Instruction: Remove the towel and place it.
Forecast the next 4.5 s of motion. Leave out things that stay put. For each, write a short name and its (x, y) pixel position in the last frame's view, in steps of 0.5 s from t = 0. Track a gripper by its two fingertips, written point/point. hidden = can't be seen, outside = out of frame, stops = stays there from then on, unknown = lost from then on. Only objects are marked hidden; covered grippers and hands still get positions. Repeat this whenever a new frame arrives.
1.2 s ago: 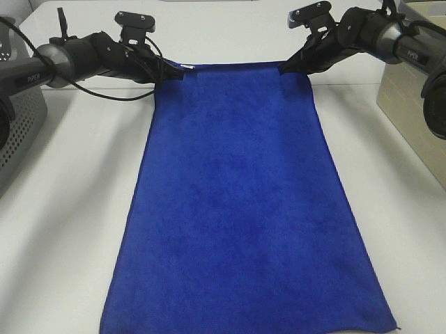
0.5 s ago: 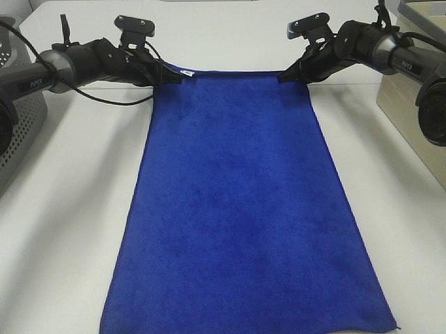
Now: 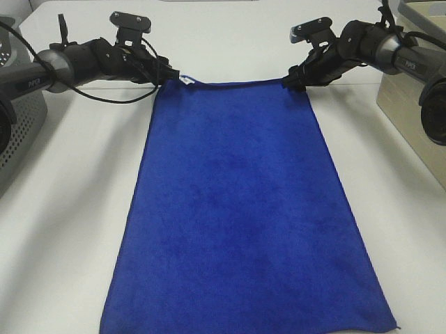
left gripper: (173, 79)/(179, 73) (166, 75)/(178, 68) (118, 49)/(156, 52) outside outside outside outside outside outside outside
right gripper: (282, 84)/(293, 88) (288, 74)/(295, 89) (307, 47)/(340, 44) outside outside outside outside outside outside outside

